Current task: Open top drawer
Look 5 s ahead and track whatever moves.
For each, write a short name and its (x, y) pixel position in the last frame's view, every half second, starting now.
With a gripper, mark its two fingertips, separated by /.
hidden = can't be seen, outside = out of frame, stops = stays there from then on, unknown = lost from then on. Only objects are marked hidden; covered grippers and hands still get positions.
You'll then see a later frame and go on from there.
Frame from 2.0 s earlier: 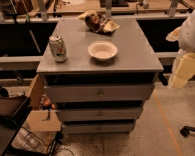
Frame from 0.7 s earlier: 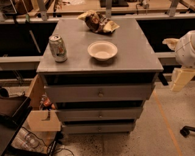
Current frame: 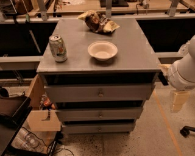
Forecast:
grey top drawer: (100, 88) (100, 88) (100, 88) (100, 88) (100, 88) (100, 88) (100, 88) (100, 89) (100, 90) (100, 91) (100, 93)
white gripper with yellow fingers: (159, 66)/(174, 111) (154, 68)/(170, 113) (147, 73)/(163, 116) (139, 79)/(153, 119) (132, 80)/(145, 116) (128, 79)/(139, 113) (126, 81)/(136, 109) (126, 83)/(131, 101) (127, 85)/(129, 97) (128, 87)/(129, 97) (128, 88)/(130, 99)

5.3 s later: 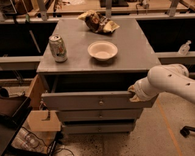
grey top drawer: (100, 93) (101, 97) (100, 99) (100, 100) stops
white gripper with yellow fingers: (128, 90)/(130, 100) (131, 96)/(133, 106) (132, 99)/(134, 109) (133, 100)/(135, 110) (134, 102)/(136, 111) (139, 98)/(141, 104) (145, 93)/(147, 98) (149, 89)/(151, 94) (146, 89)/(147, 94) (144, 88)/(144, 92) (141, 88)/(141, 92)

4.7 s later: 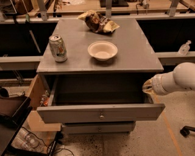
grey top drawer: (101, 101) (101, 101) (101, 101) (101, 102) (101, 105) (101, 109) (102, 113) (102, 114) (102, 119) stops
white gripper with yellow fingers: (143, 87)/(143, 91) (138, 89)/(138, 93) (129, 92)/(129, 96) (127, 96)/(128, 100) (132, 102)/(133, 107) (135, 108)/(137, 112) (139, 114)/(141, 118) (139, 118)/(141, 122) (142, 127)/(144, 132) stops

